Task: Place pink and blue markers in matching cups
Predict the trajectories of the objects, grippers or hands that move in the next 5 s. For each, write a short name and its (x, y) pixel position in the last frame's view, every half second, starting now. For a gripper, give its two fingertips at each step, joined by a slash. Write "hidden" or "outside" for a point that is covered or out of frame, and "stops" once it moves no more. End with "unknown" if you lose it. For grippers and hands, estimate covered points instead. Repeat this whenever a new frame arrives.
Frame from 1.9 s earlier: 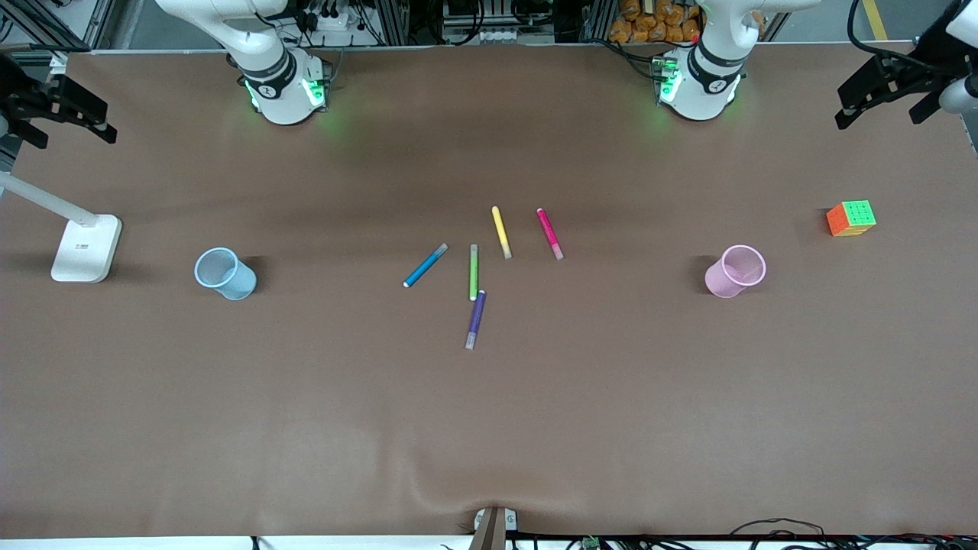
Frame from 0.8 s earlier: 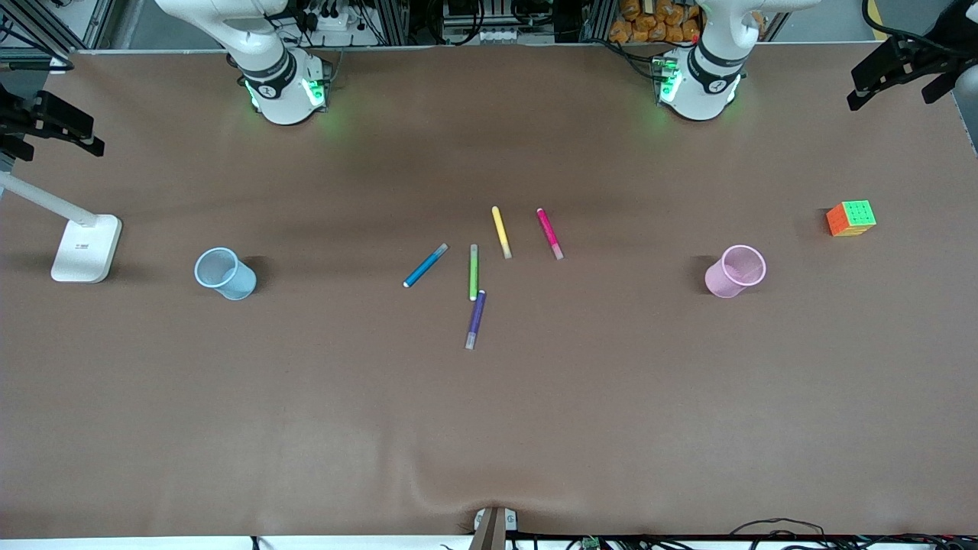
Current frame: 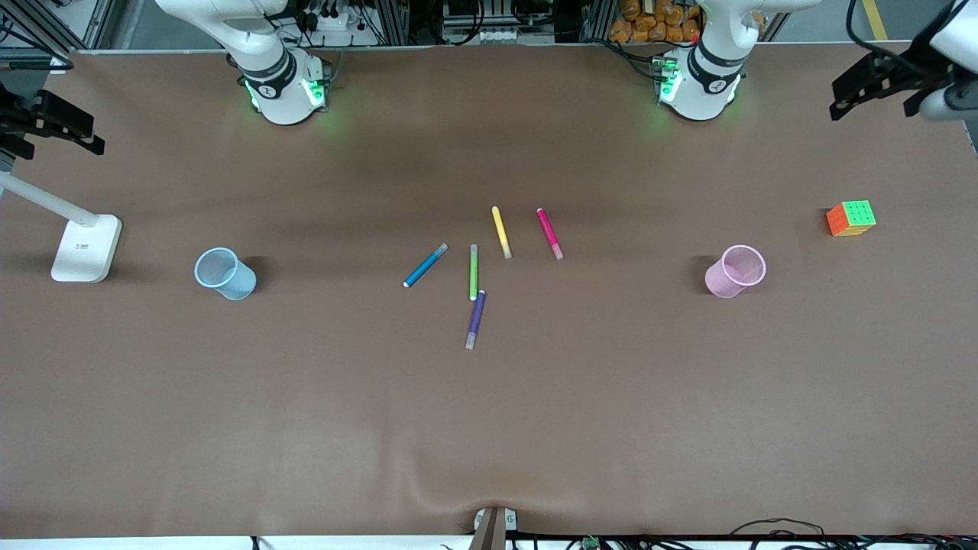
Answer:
robot's left gripper: (835, 117)/(903, 113) (819, 123)/(887, 121) (816, 130)/(883, 127) (807, 147)/(872, 144) (798, 157)/(862, 155) (790, 162)/(853, 161) (744, 167)/(804, 168) (673, 188)/(725, 185) (629, 190)/(677, 184) (587, 207)/(631, 199) (565, 216)/(605, 205)
robot's right gripper: (37, 154)/(102, 149) (36, 153)/(101, 149) (34, 153)/(98, 149) (34, 153)/(98, 149) (38, 154)/(102, 150) (48, 164)/(110, 159) (55, 174)/(116, 169) (57, 180)/(117, 176) (63, 189)/(122, 186) (94, 206)/(148, 204) (101, 203)/(155, 203)

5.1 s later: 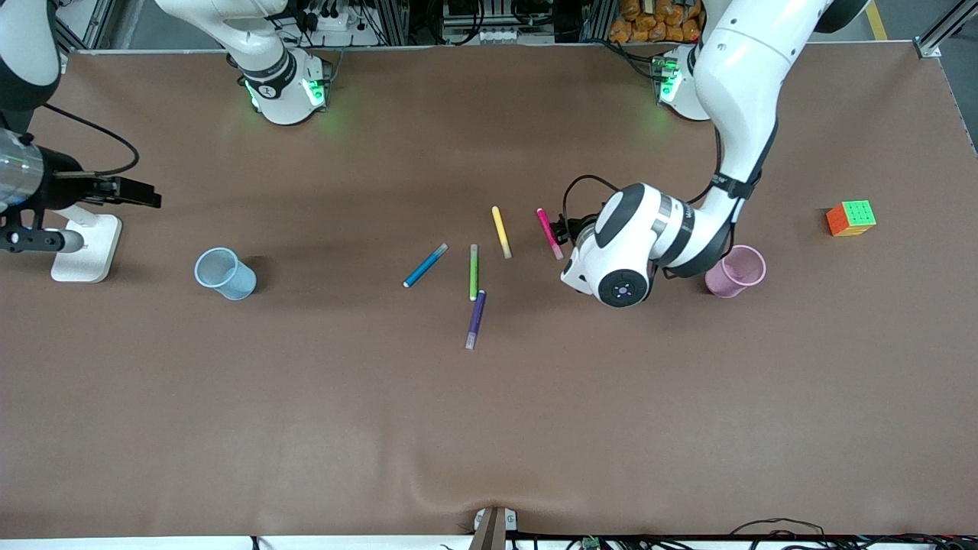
pink marker: (550, 234) (550, 234) (550, 234) (550, 234) (550, 234) (550, 235) (574, 238) (627, 246) (680, 260) (725, 280) (739, 279)
robot's left gripper: (562, 217)/(601, 206) (547, 226)/(578, 215) (541, 238)/(567, 227) (544, 243)/(566, 233) (545, 245)/(564, 236) (550, 244)/(556, 241) (567, 246)/(574, 243) (634, 258)/(642, 255) (708, 274)/(717, 271) (748, 299)/(757, 295) (743, 288)/(752, 284)
robot's right gripper: (105, 200)/(159, 201) (160, 182)/(210, 197) (192, 179)/(240, 201) (214, 194)/(260, 217) (264, 193)/(306, 219) (316, 189)/(352, 218) (371, 186)/(401, 216) (398, 195)/(422, 227) (419, 212)/(439, 243) (428, 228)/(445, 257) (433, 231)/(447, 256)

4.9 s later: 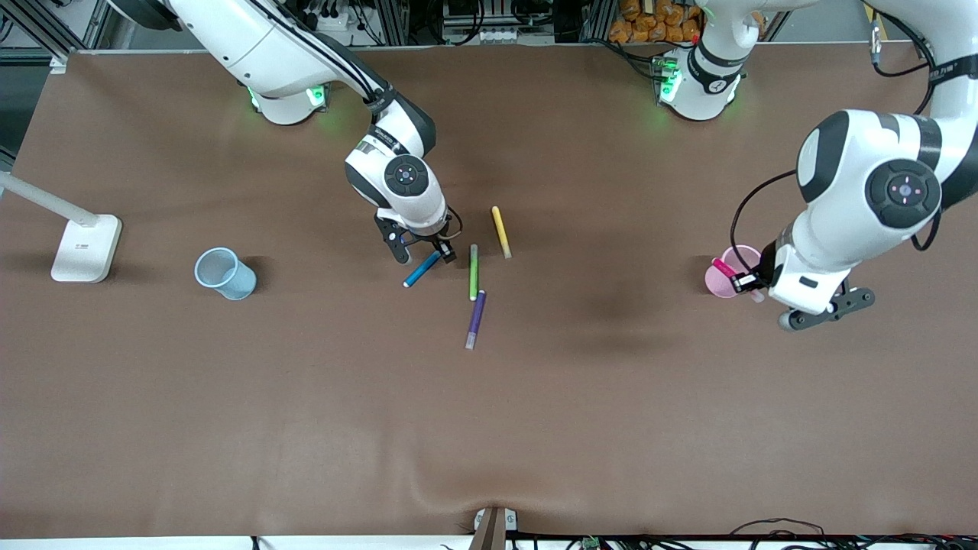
pink marker: (738, 280) (743, 277) (765, 277) (770, 275) (757, 276) (745, 275) stops
blue marker: (425, 266) (425, 266) (425, 266) (419, 260) (409, 260) (399, 260) (378, 254) hidden (310, 254) (294, 250) (262, 246)
robot's left gripper: (742, 289)/(750, 286) (748, 283)/(756, 280) (770, 284)/(778, 282) (776, 282)/(783, 280) (770, 282)/(786, 277) (757, 285)/(799, 272) (767, 281)/(814, 267) (784, 274)/(835, 259) (792, 258)/(849, 243) (792, 237)/(851, 222) (788, 225)/(849, 211)
robot's right gripper: (432, 231)/(447, 256) (439, 237)/(449, 253) (441, 241)/(447, 251) (442, 243)/(445, 249) (436, 243)/(440, 248) (427, 242)/(430, 248) (406, 231)/(410, 237) (383, 223)/(387, 229) (343, 217)/(348, 223) (324, 216)/(329, 222) (279, 207)/(284, 213)

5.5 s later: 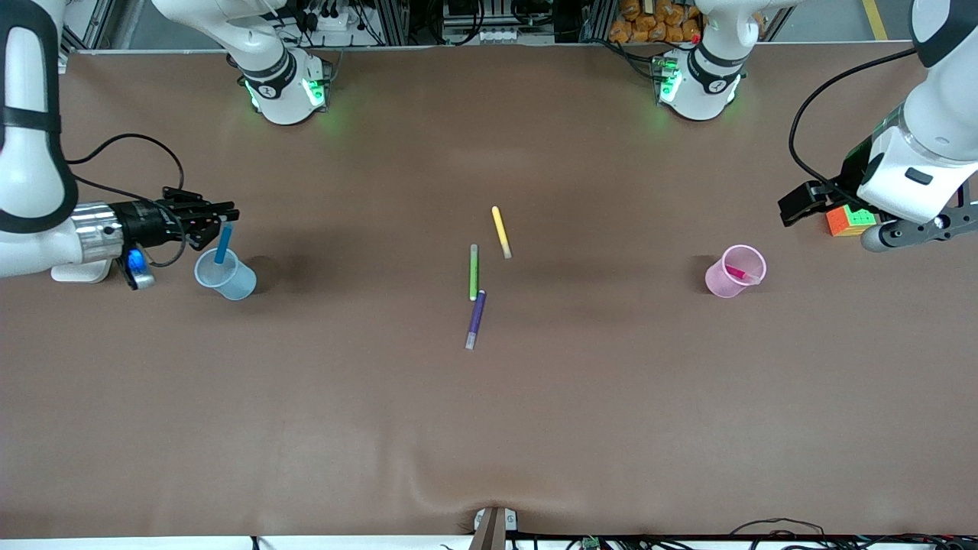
blue marker: (225, 241) (217, 245) (218, 247) (219, 250) (221, 254) (224, 259) (227, 271) stops
robot's left gripper: (788, 221)/(849, 207) (788, 221)/(849, 207) (791, 220)/(852, 206) (791, 220)/(852, 205) (793, 219)/(855, 204) (793, 215)/(853, 201) (801, 203)/(864, 191) (829, 194)/(896, 183) (842, 191)/(910, 184) (837, 191)/(905, 184) (834, 186)/(903, 180)
robot's right gripper: (235, 207)/(239, 212) (223, 212)/(227, 217) (223, 215)/(227, 220) (224, 216)/(227, 221) (224, 221)/(227, 226) (223, 225)/(226, 231) (210, 221)/(226, 246) (190, 227)/(209, 251) (163, 233)/(192, 252) (134, 225)/(176, 234) (86, 211)/(130, 213)

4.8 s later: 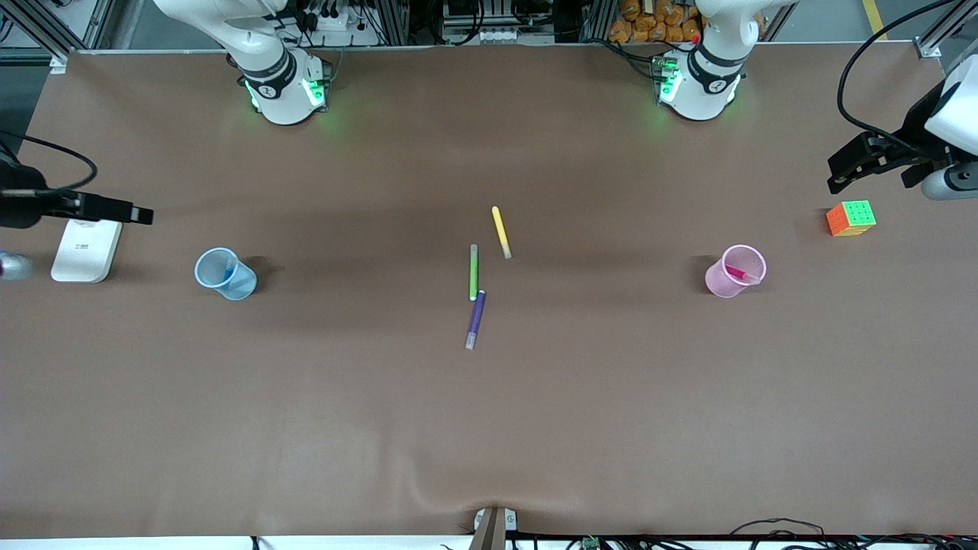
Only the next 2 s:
robot's left gripper: (834, 190)/(903, 184) (836, 160)/(905, 153) (837, 146)/(904, 140) (843, 142)/(911, 135) (845, 148)/(913, 142)
robot's right gripper: (109, 212)/(153, 217) (55, 192)/(102, 193) (68, 171)/(120, 171) (75, 167)/(129, 171) (76, 167)/(134, 170)

